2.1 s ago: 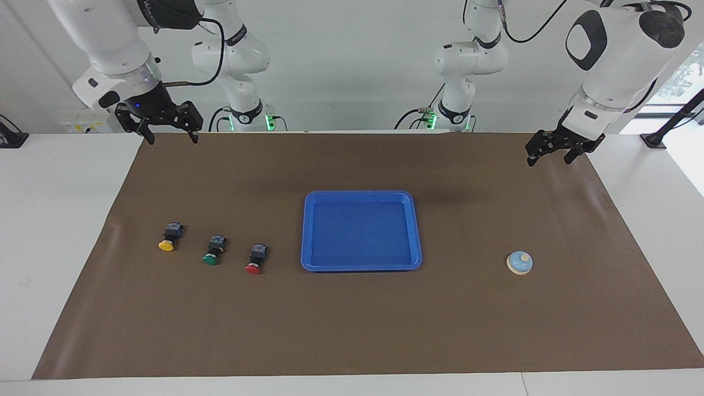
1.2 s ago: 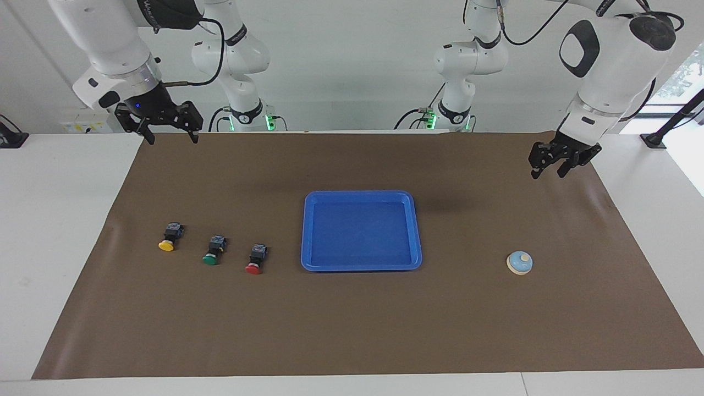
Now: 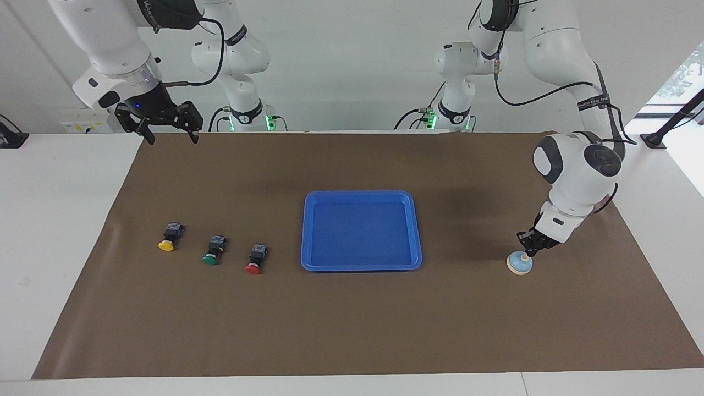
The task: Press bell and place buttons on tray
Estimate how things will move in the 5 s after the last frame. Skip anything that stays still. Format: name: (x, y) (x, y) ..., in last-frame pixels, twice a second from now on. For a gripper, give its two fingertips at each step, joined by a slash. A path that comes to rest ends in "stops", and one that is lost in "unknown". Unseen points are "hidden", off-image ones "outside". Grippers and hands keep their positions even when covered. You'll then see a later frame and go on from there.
robot's left gripper: (531, 254)/(531, 254) (528, 261)/(528, 261) (543, 225)/(556, 223) (547, 151)/(582, 148) (539, 158)/(574, 156) (537, 157)/(572, 154) (541, 151)/(577, 148) stops
robot's right gripper: (153, 140)/(194, 140) (153, 140)/(194, 140) (153, 140)/(194, 140) (153, 140)/(194, 140) (153, 140)/(194, 140) (152, 140)/(193, 140) (155, 140)/(196, 139) (183, 153)/(222, 152) (214, 189)/(248, 190) (226, 225)/(258, 227) (232, 245)/(263, 247)

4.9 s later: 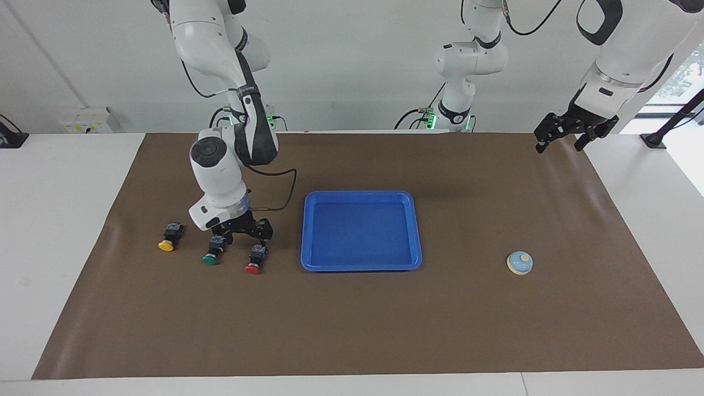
red push button: (256, 259) (256, 259) (255, 258) (254, 258) (290, 241) (322, 232) (325, 234) stops
robot's right gripper: (232, 242)/(262, 245) (240, 254)/(271, 256) (249, 257)/(266, 258) (250, 257)/(263, 259) (281, 239)/(295, 241) (323, 226)/(336, 229) (321, 233)/(333, 236) (320, 230)/(338, 234) (283, 217)/(313, 224) (208, 223)/(241, 228) (193, 237)/(224, 241)

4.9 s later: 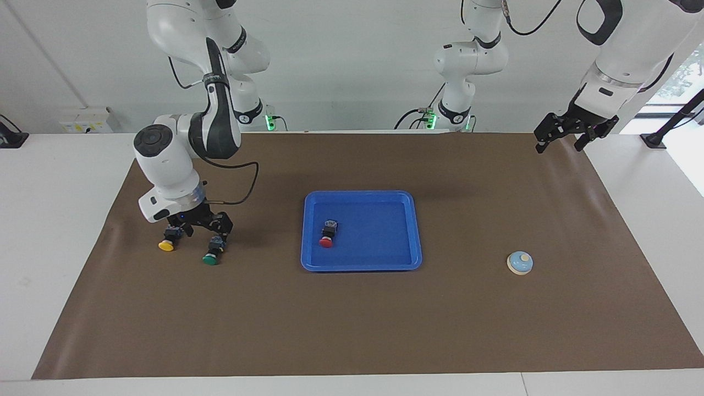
green push button: (215, 250) (215, 250) (214, 249) (223, 247) (255, 238) (316, 223) (351, 224) (357, 223) stops
robot's right gripper: (192, 234)/(223, 238) (199, 247)/(228, 250) (207, 253)/(224, 255) (213, 251)/(226, 252) (259, 239)/(273, 240) (333, 223)/(347, 223) (348, 233)/(361, 234) (353, 228)/(365, 229) (348, 223)/(371, 225) (312, 219)/(343, 225) (225, 219)/(259, 224)

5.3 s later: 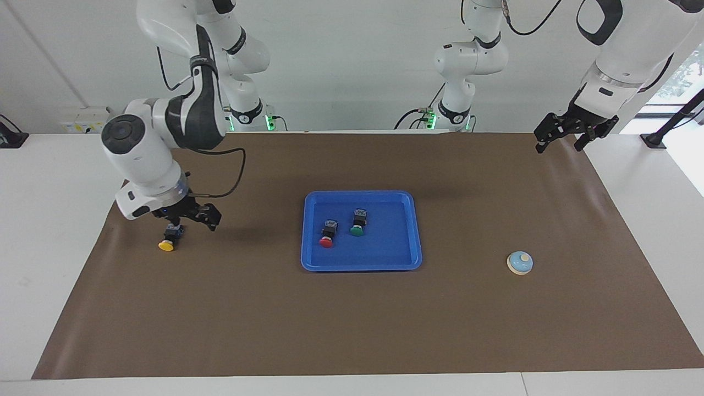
yellow push button: (171, 236) (171, 236) (171, 236) (171, 236) (179, 236) (215, 233) (302, 216) (368, 210) (384, 221) stops
robot's right gripper: (168, 223)/(201, 228) (149, 229)/(180, 234) (157, 233)/(187, 238) (162, 236)/(181, 239) (169, 238)/(182, 239) (208, 234)/(222, 235) (313, 209)/(327, 212) (375, 210)/(388, 213) (378, 221)/(391, 224) (371, 216)/(394, 223) (341, 209)/(371, 221)

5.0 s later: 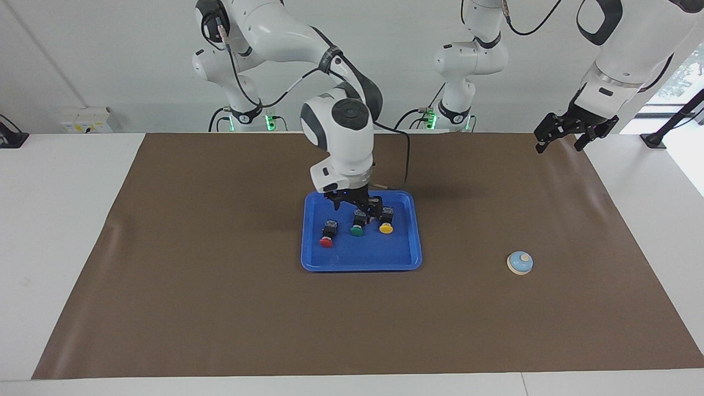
robot's left gripper: (543, 149)/(578, 147) (543, 149)/(578, 147) (543, 149)/(578, 147) (543, 149)/(578, 147) (543, 149)/(578, 147) (543, 149)/(578, 147) (542, 149)/(577, 147) (543, 196)/(547, 196) (526, 252)/(526, 252) (531, 252)/(531, 252) (549, 211)/(553, 211)
robot's right gripper: (341, 209)/(370, 221) (256, 205)/(291, 212) (187, 200)/(226, 197) (146, 153)/(186, 149) (147, 138)/(187, 135) (143, 145)/(184, 144) stops

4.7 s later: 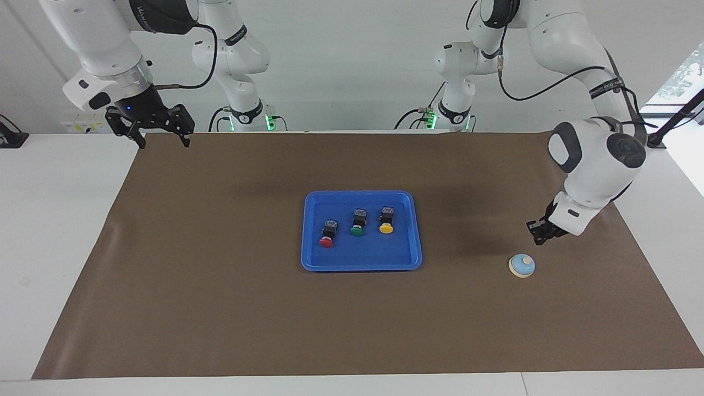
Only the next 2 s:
robot's left gripper: (540, 240)/(541, 240) (552, 178)/(571, 176) (544, 154)/(578, 151) (538, 154)/(573, 151) (537, 154)/(571, 151)

